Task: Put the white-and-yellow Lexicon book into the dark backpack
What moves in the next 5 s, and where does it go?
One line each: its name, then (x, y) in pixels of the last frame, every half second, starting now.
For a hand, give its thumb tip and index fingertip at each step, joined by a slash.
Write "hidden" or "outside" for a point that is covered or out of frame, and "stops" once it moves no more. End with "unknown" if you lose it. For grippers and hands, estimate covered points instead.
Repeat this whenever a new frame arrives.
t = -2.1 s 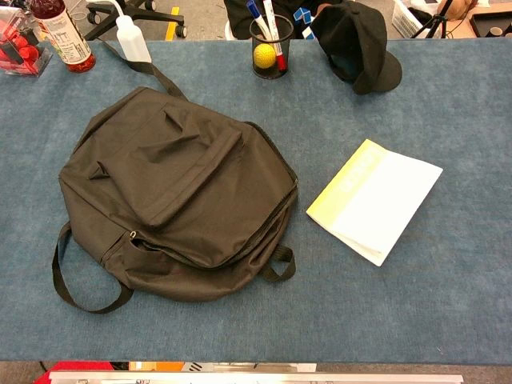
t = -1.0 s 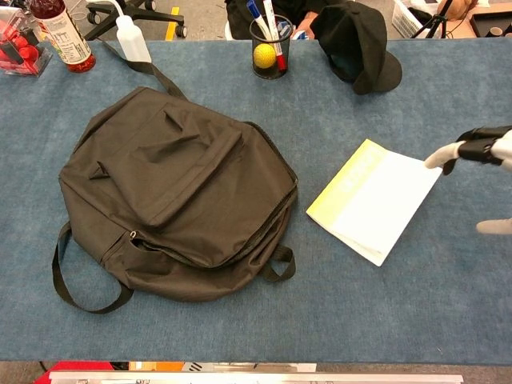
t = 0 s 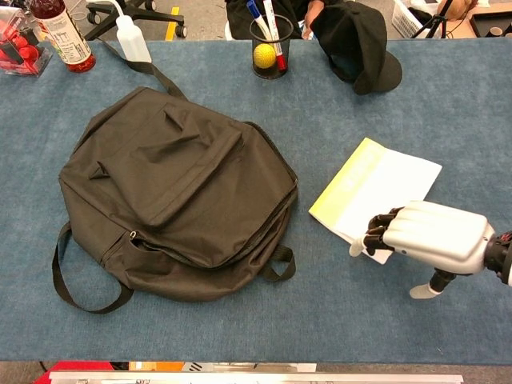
white-and-yellow Lexicon book: (375, 199) (381, 187) (381, 187) (380, 188) (374, 197) (369, 212) (369, 212) (369, 212) (370, 209) (383, 193) (399, 172)
right robot hand: (411, 294)/(352, 254) (450, 234)/(401, 189) (478, 166)/(441, 118) (444, 166)/(409, 121) (405, 182)/(368, 139) (379, 195)/(337, 151) (373, 217)/(315, 170) (370, 288)/(300, 253) (375, 290)/(303, 257) (408, 279)/(338, 244) (454, 235)/(392, 191)

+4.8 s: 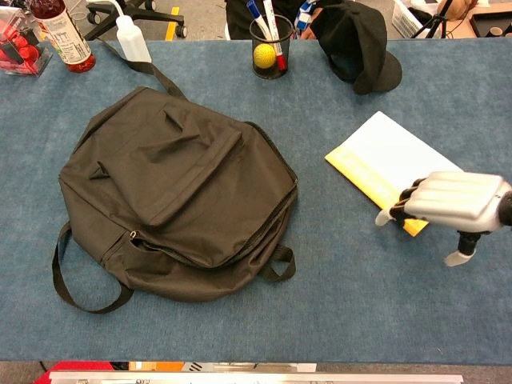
white-and-yellow Lexicon book: (398, 172) (400, 171) (400, 171) (397, 173) (384, 180) (379, 186) (378, 187) (378, 187) (374, 190) stops
right robot hand: (446, 262)/(378, 223) (466, 193)/(414, 142) (445, 171)/(401, 123) (418, 163)/(380, 120) (384, 173)/(339, 129) (371, 172)/(322, 124) (412, 200)/(354, 146) (436, 224)/(378, 174) (431, 227)/(376, 181) (427, 222)/(374, 177) (424, 217)/(377, 176)

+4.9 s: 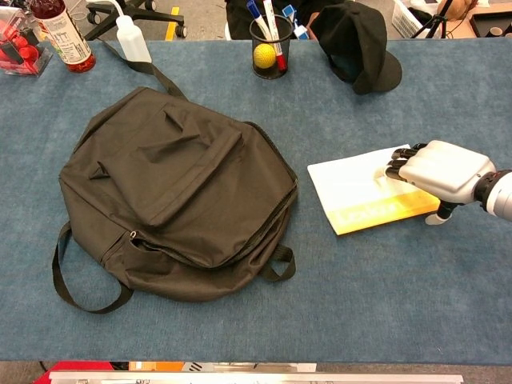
white-and-yellow Lexicon book: (374, 190) (365, 177) (356, 162) (351, 151) (356, 135) (376, 103) (390, 86) (396, 83) (400, 83) (405, 84) (410, 83)
left robot hand: outside outside outside outside outside (0, 200)/(18, 153) (56, 232)/(101, 194) (120, 257)/(175, 220) (150, 268)/(208, 226) (172, 272)/(230, 228) (186, 267)/(239, 219)
right robot hand: (427, 222)/(377, 177) (413, 200)/(376, 175) (399, 179)/(374, 170) (394, 152)/(377, 146) (396, 130)/(384, 117) (416, 92)/(406, 72) (432, 73)/(423, 52) (438, 70)/(431, 48) (442, 70)/(435, 48) (447, 70)/(440, 49) (452, 70)/(444, 49)

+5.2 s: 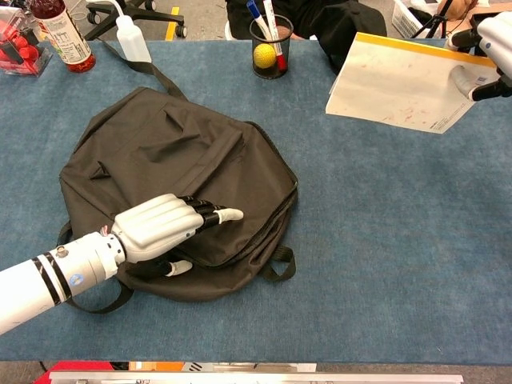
white-and-yellow Lexicon book: (411, 83) (411, 79) (402, 82) (376, 115) (355, 166) (336, 212) (297, 197) (266, 180) (241, 167) (227, 170) (219, 170)
dark backpack: (178, 196) (177, 196) (178, 196) (181, 195) (180, 190) (177, 184) (177, 185) (177, 186) (180, 190) stops
left robot hand: (190, 265)/(242, 214) (203, 246)/(233, 207) (210, 214)/(218, 176) (202, 168)/(200, 121) (194, 141)/(187, 91) (185, 124)/(176, 72) (179, 129)/(174, 77) (179, 136)/(178, 86) (185, 144)/(191, 104) (192, 145)/(199, 108) (206, 151)/(214, 117)
right robot hand: (454, 70)/(446, 49) (455, 66)/(447, 44) (448, 70)/(441, 46) (425, 104)/(416, 81) (407, 153)/(396, 128) (386, 192)/(373, 169) (345, 180)/(338, 163) (309, 168)/(307, 155) (277, 161)/(279, 151) (259, 164)/(264, 153) (249, 161)/(255, 151)

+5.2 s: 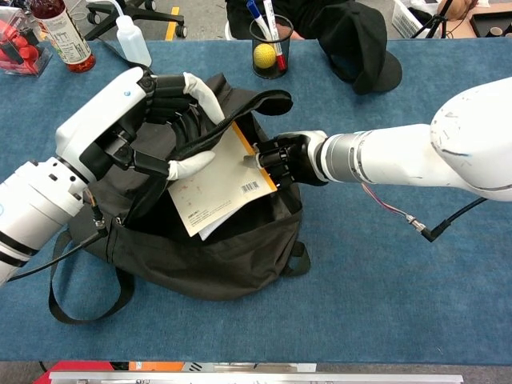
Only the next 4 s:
white-and-yellow Lexicon book: (215, 170) (208, 178) (215, 182) (222, 186) hidden hidden hidden hidden hidden
left robot hand: (213, 154)/(222, 121) (209, 152)/(219, 118) (211, 158)/(223, 123) (214, 177)/(231, 138) (203, 191)/(228, 140) (146, 167)/(171, 108) (71, 138)/(90, 82) outside outside
right robot hand: (245, 160)/(250, 150) (239, 177)/(244, 156) (264, 187)/(253, 151) (318, 181)/(288, 139) (391, 154)/(357, 115) (438, 137)/(402, 96) outside outside outside

